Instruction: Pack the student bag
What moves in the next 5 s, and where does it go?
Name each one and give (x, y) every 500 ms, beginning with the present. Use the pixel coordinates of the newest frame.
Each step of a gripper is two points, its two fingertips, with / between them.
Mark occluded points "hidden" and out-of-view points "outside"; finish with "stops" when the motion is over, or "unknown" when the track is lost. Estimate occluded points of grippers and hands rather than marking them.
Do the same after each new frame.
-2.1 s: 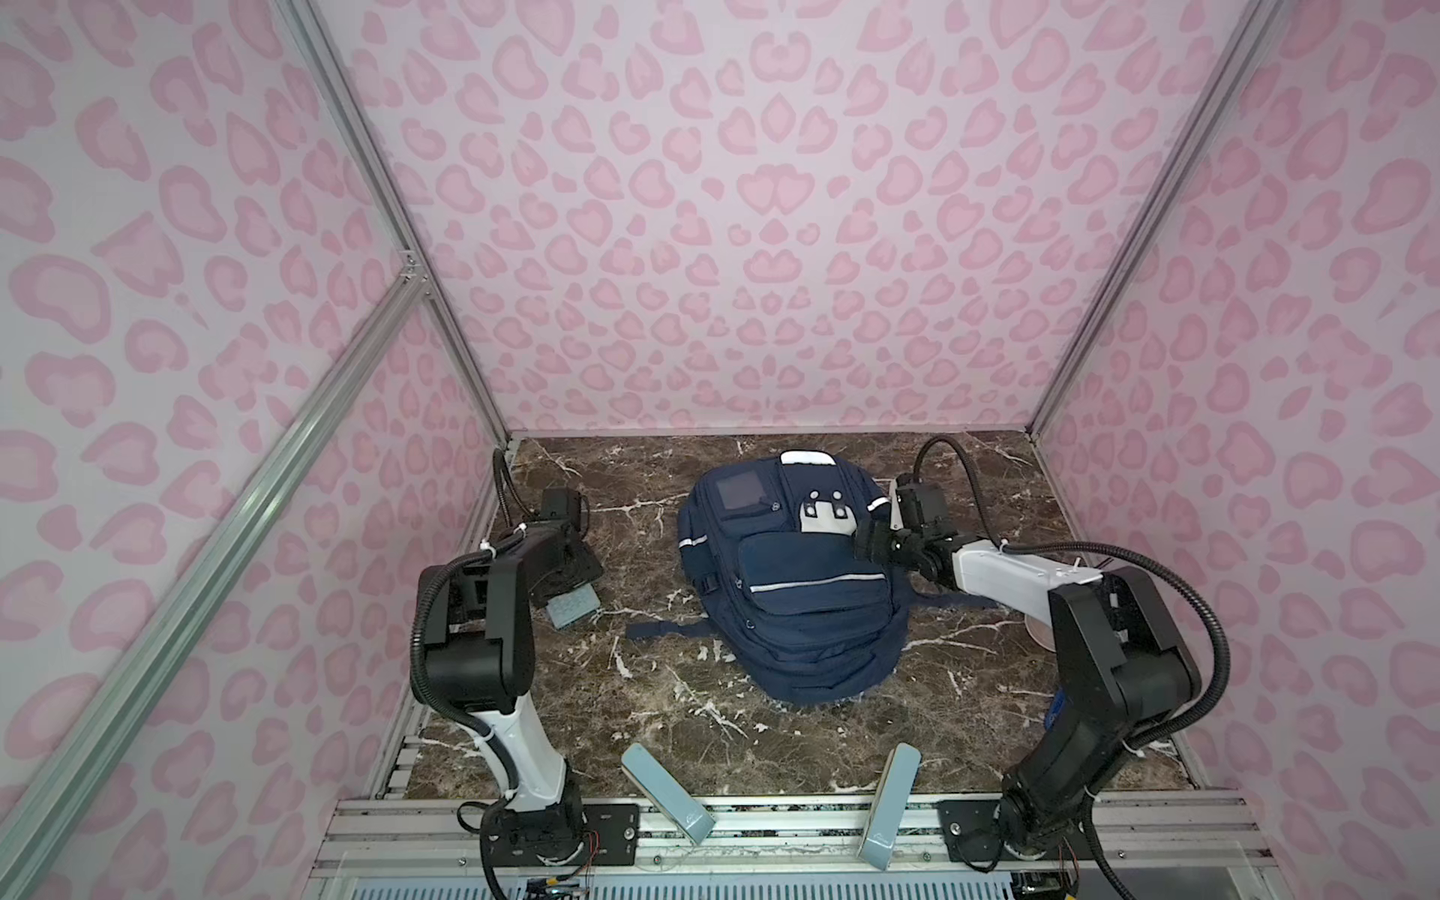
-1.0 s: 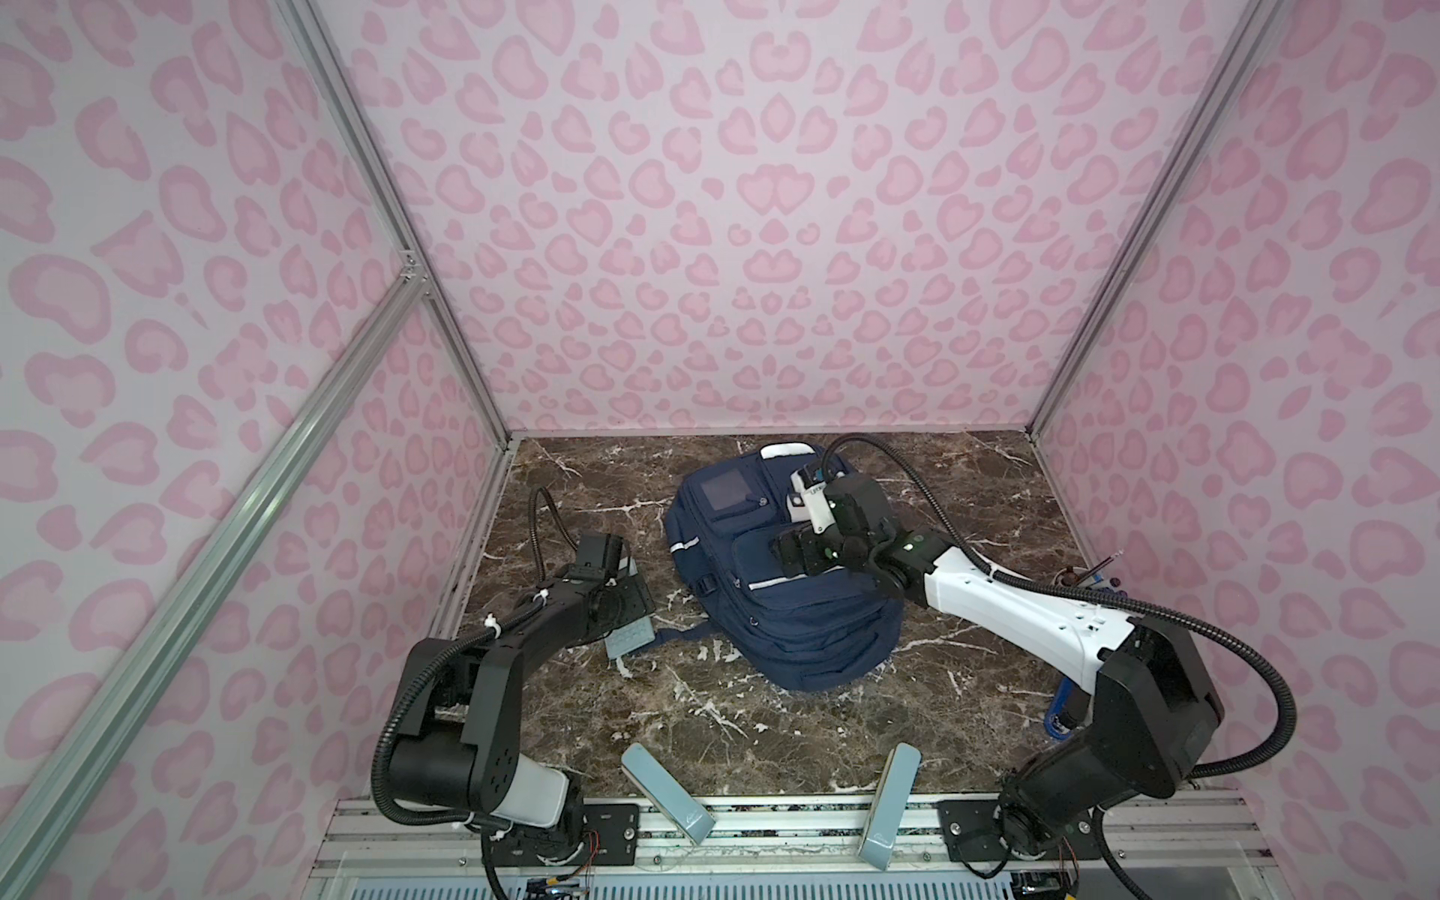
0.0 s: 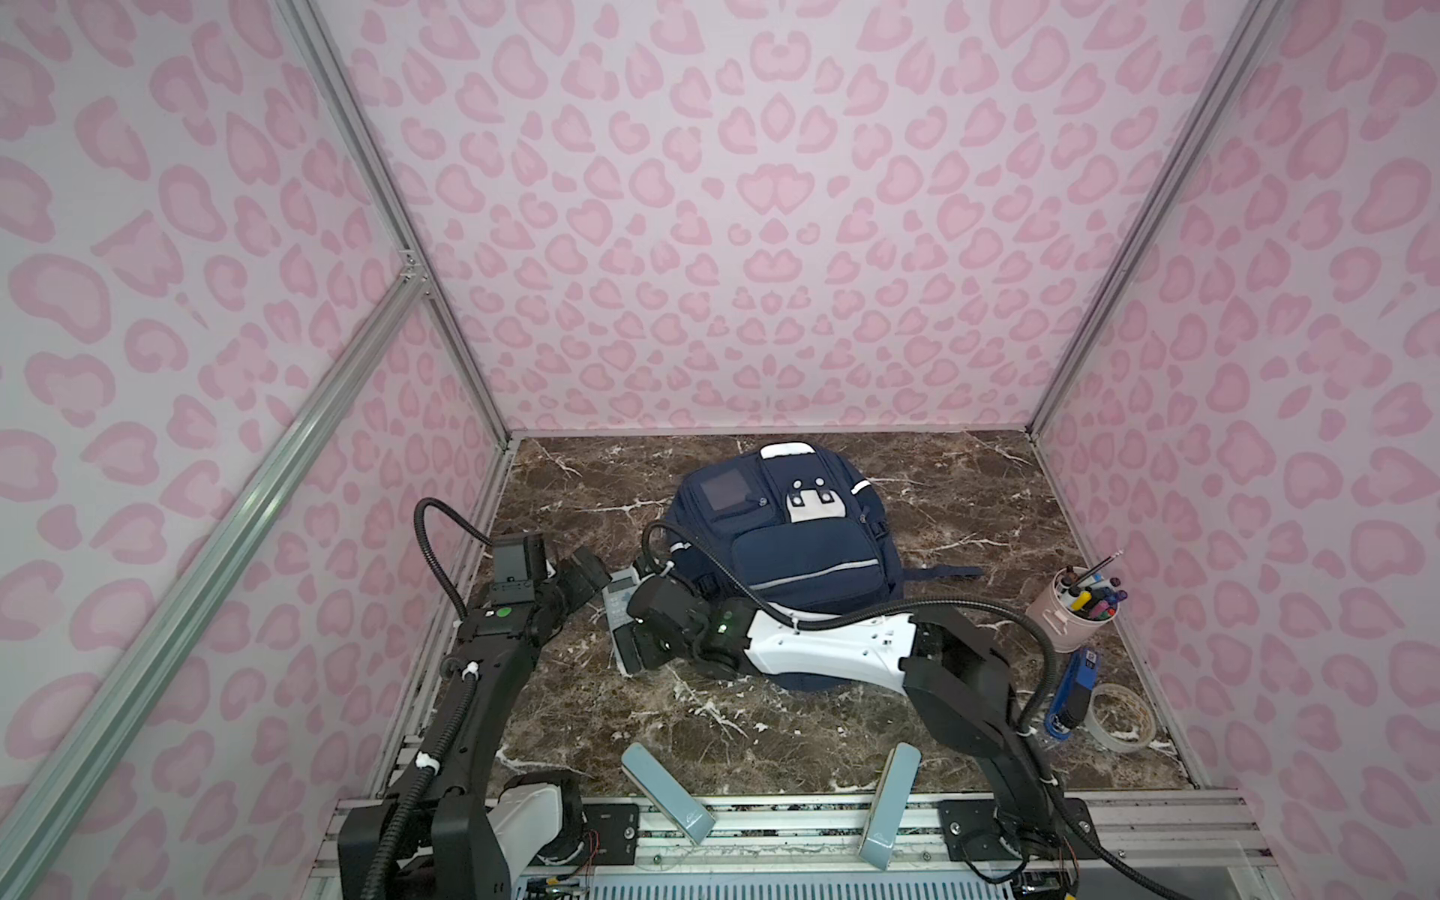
light blue calculator: (630, 621) (621, 628) (628, 625) (644, 627) (668, 635) (658, 645) (650, 651) (654, 648) (725, 621) (890, 586) (923, 603)
robot's left gripper: (558, 599)/(601, 563) (553, 604)/(593, 565) (553, 597)/(592, 559) (562, 590)/(599, 556) (583, 591)/(620, 561) (584, 604)/(620, 574) (573, 604)/(610, 572) (575, 604)/(612, 572) (608, 564)/(648, 546) (773, 551)/(811, 581) (810, 572)/(831, 606)
robot's right gripper: (615, 643)/(667, 618) (602, 657)/(653, 631) (611, 642)/(649, 623) (622, 631)/(662, 606) (697, 661)/(719, 645) (639, 675)/(679, 629) (638, 671)/(672, 626) (641, 668)/(666, 633) (696, 637)/(732, 606) (875, 581)/(920, 585) (894, 594)/(935, 604)

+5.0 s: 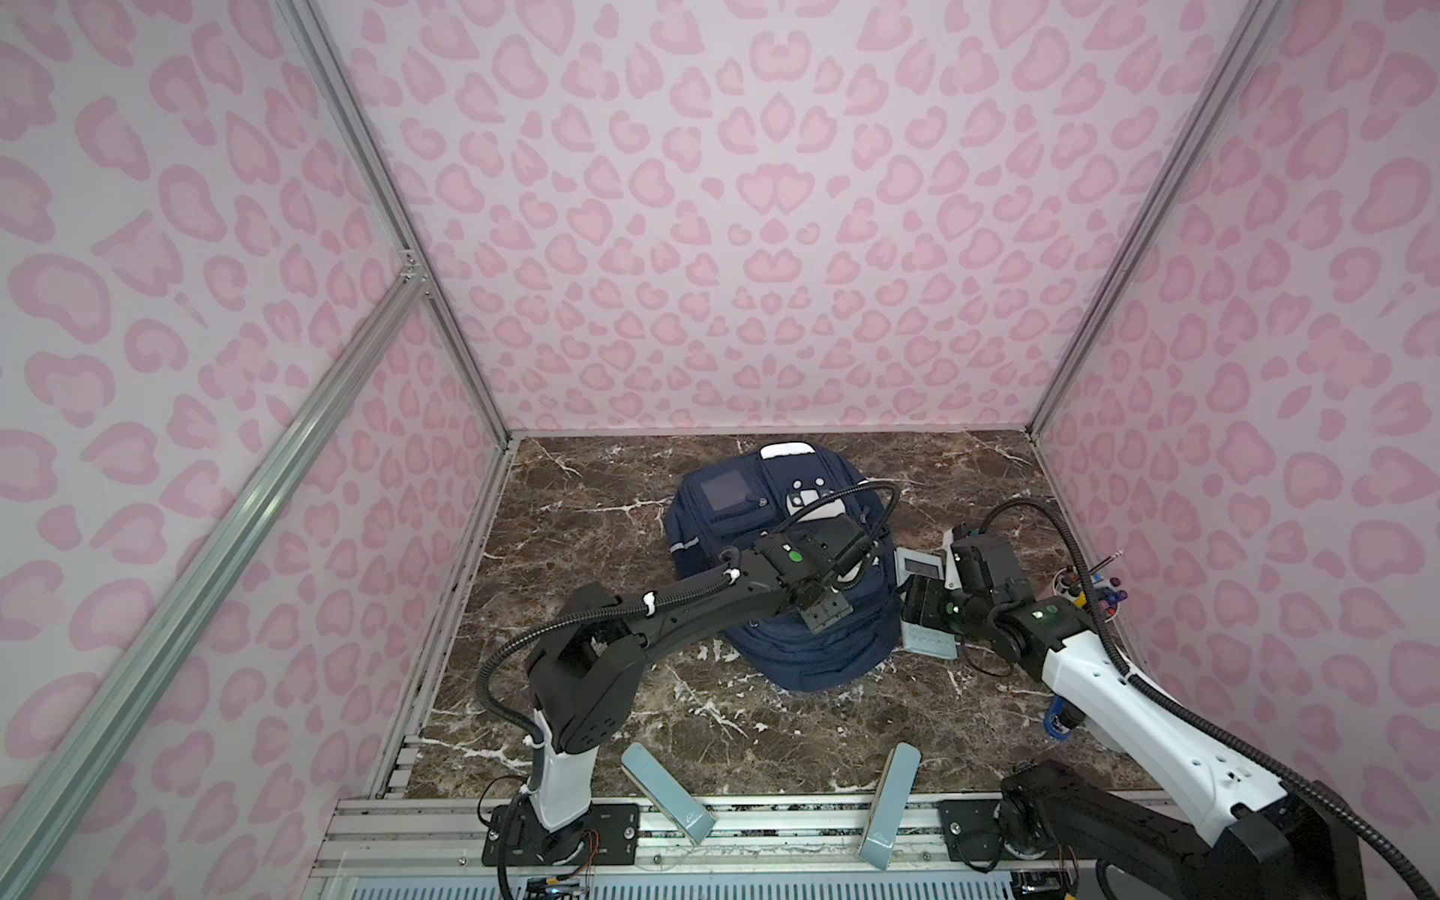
navy blue backpack: (785, 565) (785, 565) (785, 565) (773, 570) (762, 574) (757, 575) (752, 576) (749, 576) stops
light blue calculator: (925, 603) (897, 609) (868, 614) (847, 594) (827, 579) (811, 581) (795, 584) (783, 588) (779, 591) hidden hidden
robot's left gripper: (809, 571)/(832, 608) (814, 563)/(816, 564) (810, 537)/(812, 537) (819, 551)/(821, 551) (815, 554)/(817, 553) (803, 544)/(805, 543) (801, 543)/(803, 542) (806, 543)/(808, 543) (805, 541)/(813, 540) (805, 550)/(835, 547) (711, 588)/(748, 581)
robot's right gripper: (895, 593)/(936, 604) (856, 599)/(891, 611) (840, 608)/(877, 616) (823, 590)/(859, 600) (796, 562)/(833, 570) (796, 570)/(826, 577) (772, 561)/(789, 568) (791, 591)/(806, 595) (774, 588)/(788, 592) (816, 625)/(834, 626) (747, 661)/(782, 653)

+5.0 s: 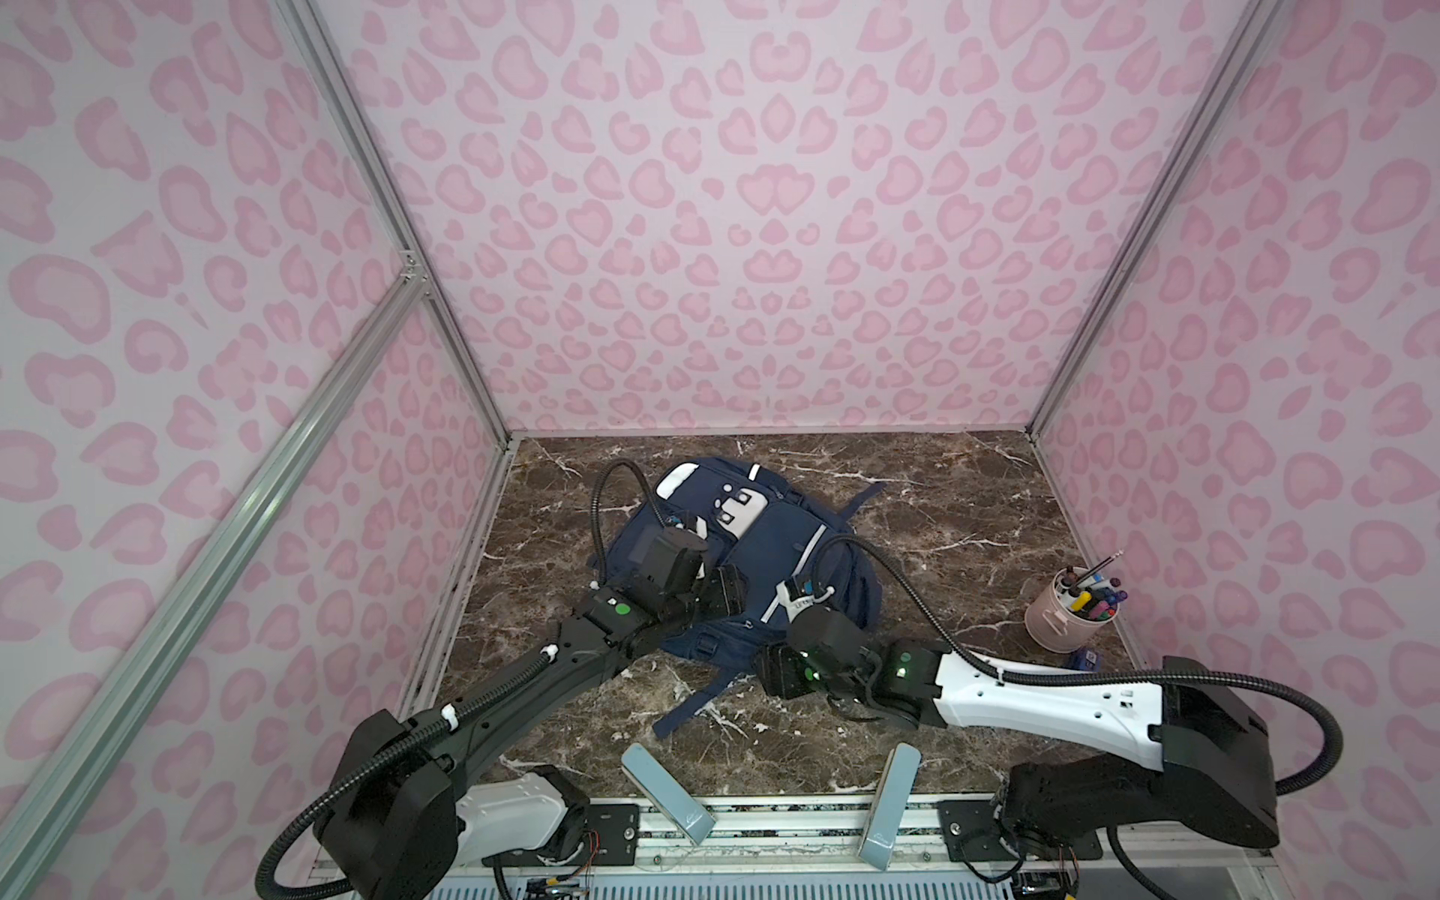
robot's left gripper: (711, 588)/(748, 581) (725, 590)/(733, 588) (743, 589)/(744, 589) (744, 589)/(745, 589) (743, 588)/(744, 588) (752, 590)/(753, 590) (757, 599)/(759, 598) (751, 596)/(752, 596) (751, 593)/(753, 593) (745, 578)/(746, 577) (698, 608)/(727, 597)
robot's right gripper: (747, 661)/(782, 653) (719, 634)/(749, 630) (742, 620)/(777, 620) (759, 618)/(772, 618) (774, 623)/(777, 623) (790, 624)/(792, 623) (777, 644)/(793, 640) (818, 641)/(819, 640) (848, 609)/(849, 609) (838, 616)/(838, 616) (770, 648)/(771, 648)

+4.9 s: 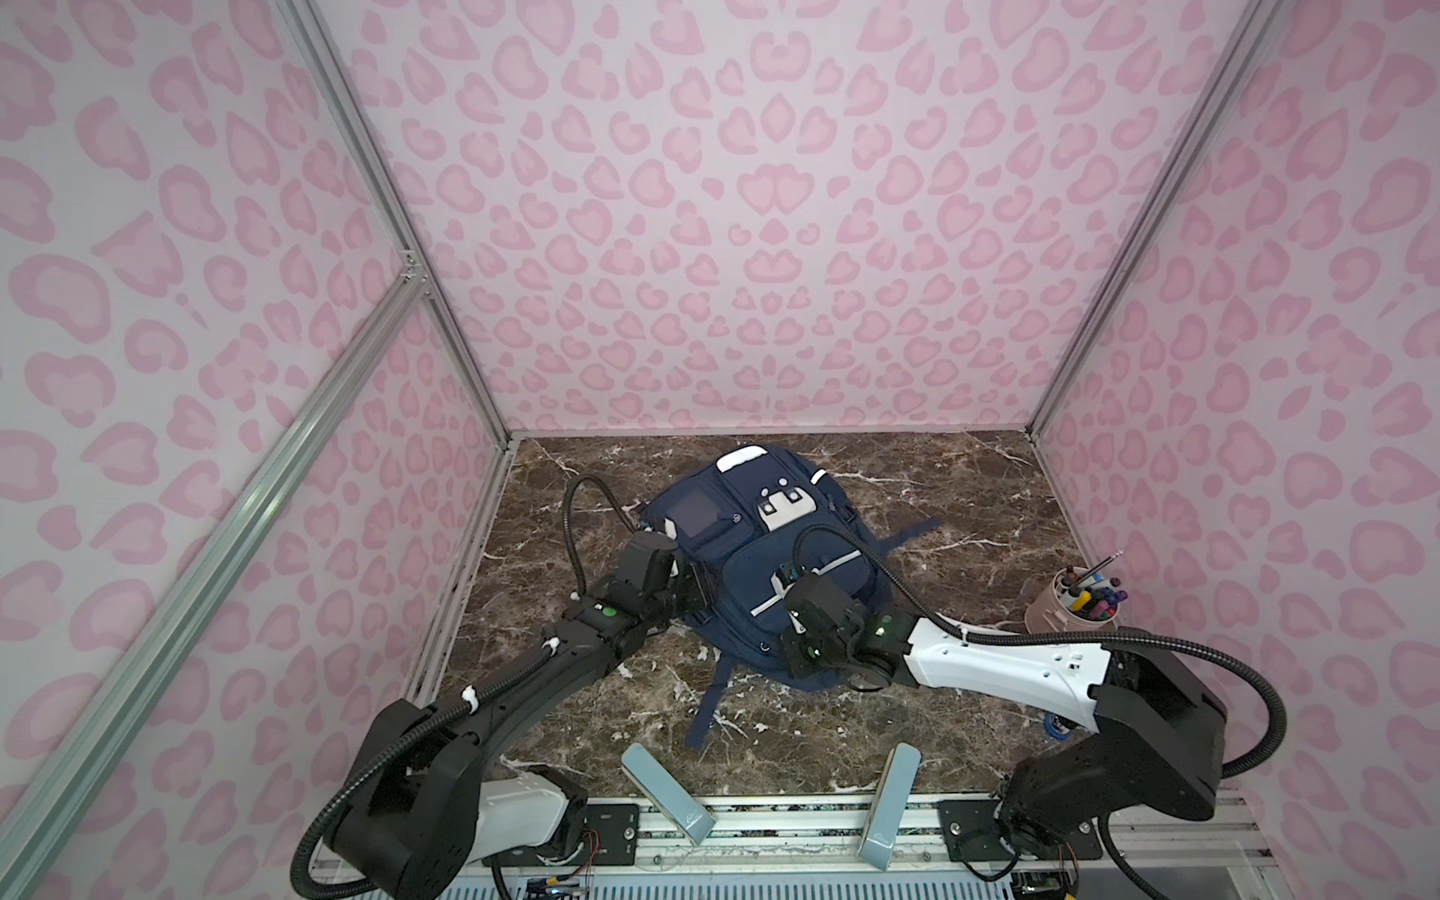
robot's left gripper: (692, 583)/(720, 574) (751, 617)/(770, 608) (754, 607)/(757, 606) (725, 607)/(728, 606) (652, 554)/(680, 540) (718, 624)/(740, 612) (724, 612)/(725, 611) (747, 619)/(749, 618) (748, 620)/(785, 612) (571, 586)/(632, 576) (526, 582)/(582, 566)
robot's right gripper: (779, 645)/(780, 645) (773, 646)/(773, 646) (827, 626)/(828, 625) (862, 598)/(862, 598) (796, 665)/(796, 665) (759, 666)/(759, 666) (800, 649)/(801, 648) (831, 604)/(831, 604) (849, 581)/(886, 573) (954, 570)/(1009, 574) (944, 554)/(999, 558)

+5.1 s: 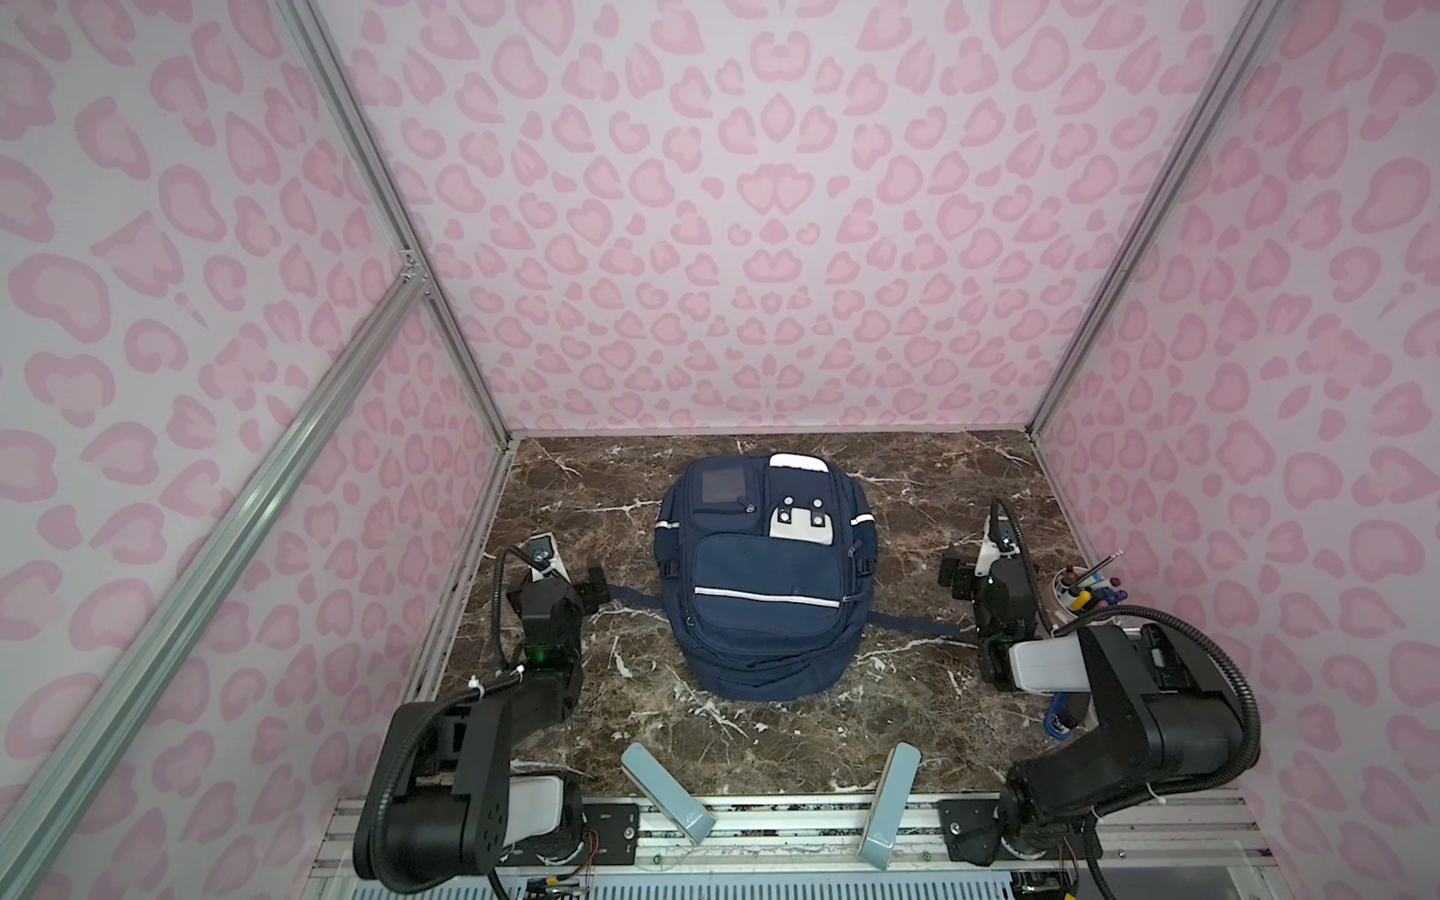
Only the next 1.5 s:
robot's left gripper: (532, 569)/(588, 556) (554, 549)/(607, 544) stops

